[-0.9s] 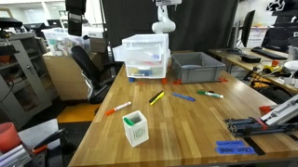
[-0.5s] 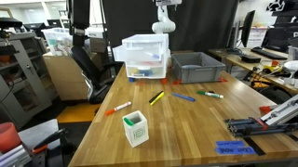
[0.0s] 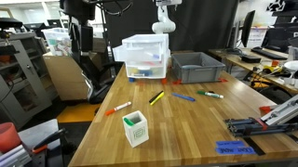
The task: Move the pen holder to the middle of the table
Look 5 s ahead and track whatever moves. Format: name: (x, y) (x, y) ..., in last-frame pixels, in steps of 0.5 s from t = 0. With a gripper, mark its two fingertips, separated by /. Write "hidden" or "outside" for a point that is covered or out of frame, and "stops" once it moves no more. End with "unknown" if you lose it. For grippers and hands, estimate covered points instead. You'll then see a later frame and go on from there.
white pen holder: (136, 129) (136, 129) (136, 129) (136, 129) (136, 129) (136, 129) (135, 128) (136, 124) (142, 119) (154, 112) (166, 105)
green pen: (134, 128) (134, 128) (134, 128) (134, 128) (134, 128) (134, 128) (134, 127) (134, 122) (140, 116) (153, 109) (166, 102)
gripper: (85, 62)/(77, 52) (87, 65)/(79, 55) (107, 85)/(99, 76) (119, 102)/(111, 92) (124, 113)/(118, 102) (131, 117)/(125, 105) (135, 118)/(129, 109) (132, 119)/(130, 116) (139, 108)/(138, 107) (149, 96)/(147, 95) (161, 95)/(159, 95)

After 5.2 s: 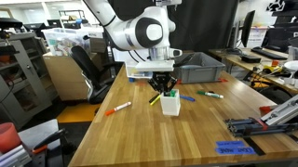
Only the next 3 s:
gripper: (166, 99)/(164, 99) (169, 99)/(167, 99) (167, 101)/(164, 101) (172, 99)/(161, 99) (174, 80)/(154, 82) (154, 76)/(134, 77) (137, 78)/(118, 76)

